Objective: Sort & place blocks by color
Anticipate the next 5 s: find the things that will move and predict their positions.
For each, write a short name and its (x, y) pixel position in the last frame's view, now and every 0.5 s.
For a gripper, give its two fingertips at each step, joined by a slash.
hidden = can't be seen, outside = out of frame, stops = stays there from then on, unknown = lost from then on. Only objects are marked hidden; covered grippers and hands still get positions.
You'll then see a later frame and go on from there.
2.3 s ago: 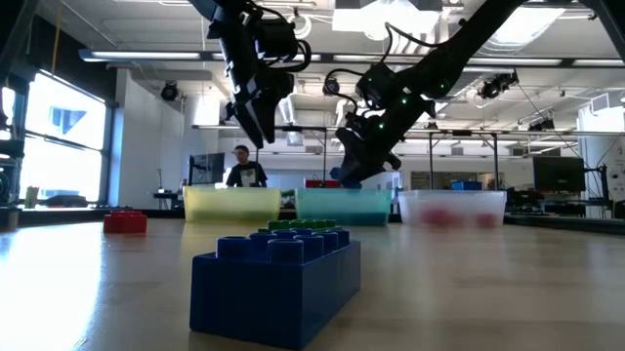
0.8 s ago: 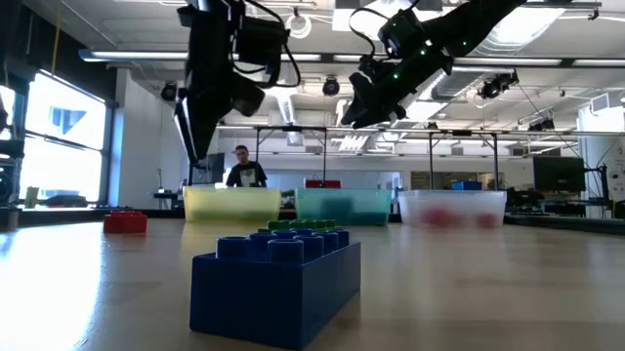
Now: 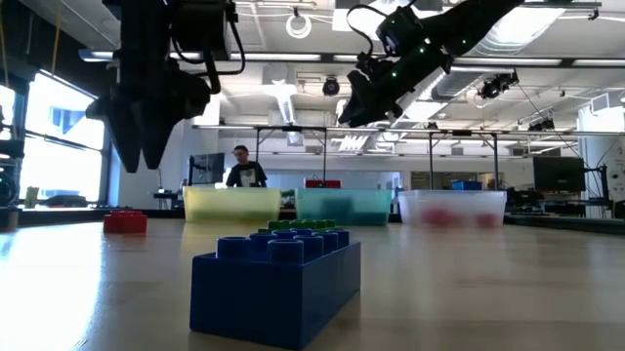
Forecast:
red toy brick: (125, 222) (125, 222) (125, 222) (125, 222) (125, 222) (154, 213) (235, 174) (299, 123) (313, 89) (316, 63) (318, 53)
robot's left gripper: (134, 172)/(152, 169) (141, 175)/(160, 175) (140, 179)/(160, 181) (123, 208)/(148, 208) (113, 226)/(136, 232) (125, 230)/(135, 233) (241, 186)/(253, 181) (306, 133)/(313, 123) (316, 96)/(320, 85) (320, 70)/(321, 58) (324, 58)/(325, 45)
robot's right gripper: (339, 122)/(349, 126) (332, 118)/(342, 124) (331, 120)/(341, 126) (332, 123)/(341, 128) (333, 125)/(343, 130) (334, 126)/(343, 130) (339, 129)/(348, 131) (333, 101)/(341, 104) (327, 67)/(337, 76) (321, 54)/(335, 59) (308, 55)/(324, 59)

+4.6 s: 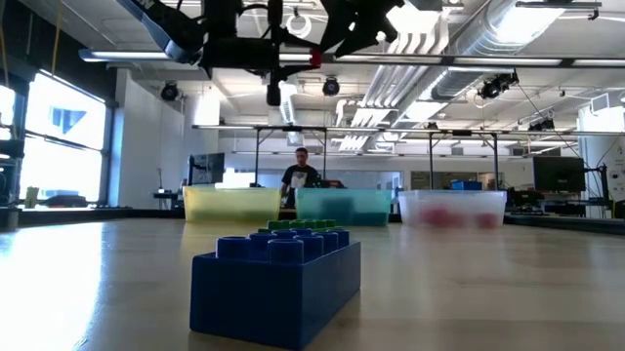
red toy brick: (316, 58) (318, 52) (319, 51) (319, 51) (320, 51) (323, 55) (342, 75) (382, 114) (418, 153) (443, 182) (449, 198)
robot's left gripper: (320, 64)/(321, 52) (325, 57)/(325, 44) (325, 56)/(326, 43) (327, 55)/(327, 41) (327, 58)/(327, 40) (326, 63)/(327, 40) (320, 69)/(323, 44) (318, 73)/(322, 49) (317, 88)/(323, 65) (321, 88)/(328, 66) (325, 91)/(333, 69)
robot's right gripper: (320, 51)/(335, 56) (306, 54)/(323, 59) (306, 49)/(324, 53) (313, 55)/(319, 56) (314, 56)/(318, 57) (315, 61)/(320, 61) (338, 77)/(342, 76) (379, 118)/(382, 118) (420, 153)/(423, 153) (442, 188)/(445, 188) (446, 194)/(455, 192)

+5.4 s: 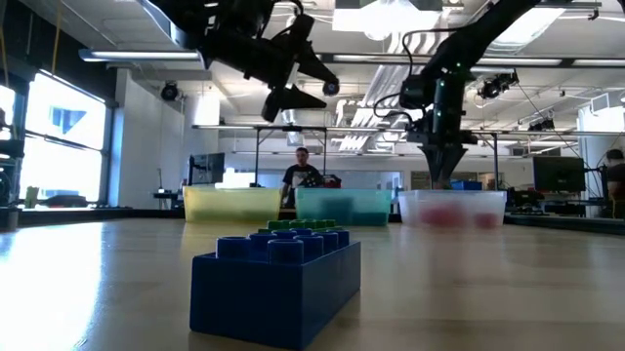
green toy brick: (300, 237) (300, 237) (300, 237) (300, 237) (300, 237) (300, 237) (297, 237) (280, 236) (269, 235) (273, 221) (280, 195)
robot's left gripper: (327, 104)/(339, 84) (315, 112)/(332, 96) (306, 94)/(329, 70) (279, 90)/(307, 65) (270, 118)/(304, 94) (284, 171)/(326, 145) (280, 216)/(323, 198) (274, 248)/(318, 236) (263, 241)/(292, 244) (278, 247)/(289, 251) (307, 189)/(316, 188)
robot's right gripper: (435, 181)/(445, 180) (433, 175)/(443, 175) (433, 164)/(446, 165) (420, 150)/(432, 152) (419, 150)/(431, 150) (417, 149)/(429, 150) (415, 149)/(428, 150) (413, 149)/(425, 150) (413, 149)/(425, 150) stops

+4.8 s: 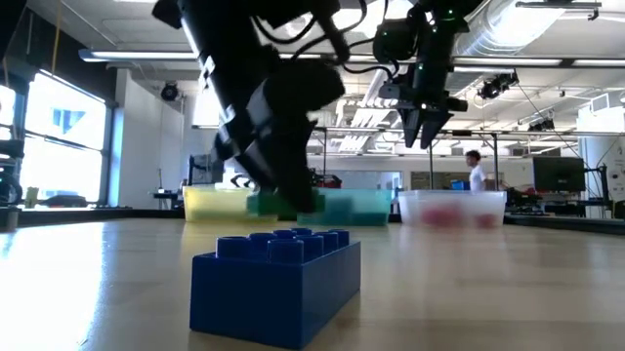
green toy brick: (285, 202) (273, 186) (260, 170) (248, 175) (247, 193) (246, 205) stops
robot's left gripper: (293, 217)/(303, 218) (307, 162)/(316, 161) (268, 157)/(276, 157) (250, 179)/(258, 179) (244, 191)/(259, 191) (248, 185)/(266, 182) (250, 144)/(267, 136) (235, 113)/(251, 103) (229, 100)/(241, 86) (225, 91)/(237, 78) (221, 101)/(239, 88)
robot's right gripper: (409, 148)/(422, 149) (408, 148)/(420, 149) (394, 144)/(405, 147) (374, 135)/(380, 138) (367, 131)/(373, 135) (363, 125)/(368, 132) (354, 116)/(357, 124) (346, 100)/(348, 112) (335, 33)/(330, 62) outside outside

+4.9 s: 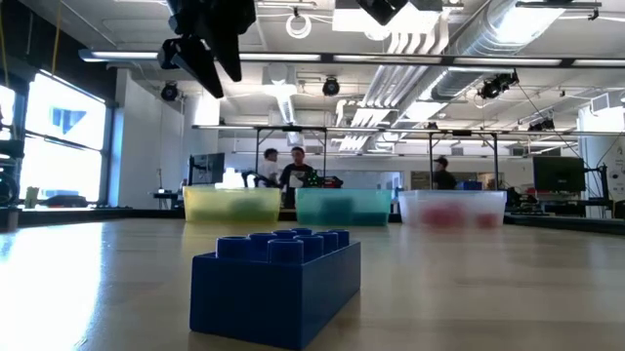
blue toy brick: (275, 286) (275, 286) (275, 286) (271, 285) (252, 281) (232, 278) (235, 249) (248, 215) (300, 172) (336, 160) (347, 178)
robot's left gripper: (222, 97)/(238, 83) (219, 118)/(239, 106) (214, 119)/(235, 108) (204, 121)/(225, 112) (204, 121)/(225, 112) (206, 121)/(224, 112) (215, 120)/(228, 117) (220, 125)/(230, 127) (215, 132)/(225, 135) (209, 135)/(220, 139) (210, 137)/(223, 139)
robot's right gripper: outside outside (354, 63)/(267, 80) (351, 209)/(256, 190) (337, 279)/(254, 251) (315, 285)/(271, 274) (271, 275)/(258, 270) (266, 222)/(274, 218) (316, 176)/(326, 171) (345, 164)/(350, 158) (353, 178)/(358, 177)

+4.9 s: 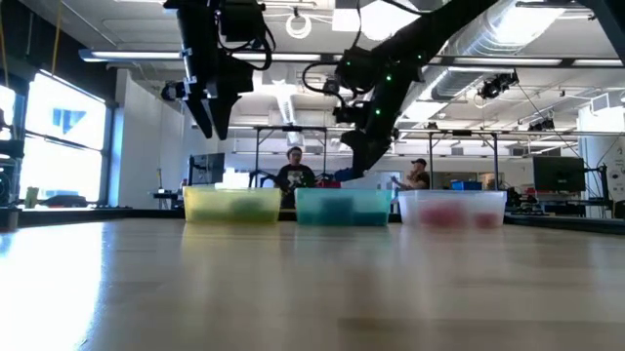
blue toy brick: (349, 175) (340, 193) (335, 204) stops
robot's left gripper: (210, 137)/(222, 139) (214, 138)/(227, 138) (235, 132)/(246, 128) (225, 113)/(229, 98) (175, 94)/(168, 73) (165, 92)/(149, 68) (164, 109)/(148, 86) (170, 115)/(161, 97) stops
robot's right gripper: (355, 177)/(360, 174) (357, 180)/(364, 176) (346, 152)/(355, 152) (329, 113)/(340, 119) (303, 84)/(316, 98) (293, 71)/(307, 88) (338, 41)/(350, 58) (412, 7)/(422, 20) (439, 46)/(443, 63) (465, 69)/(465, 88) (474, 99)/(472, 121)

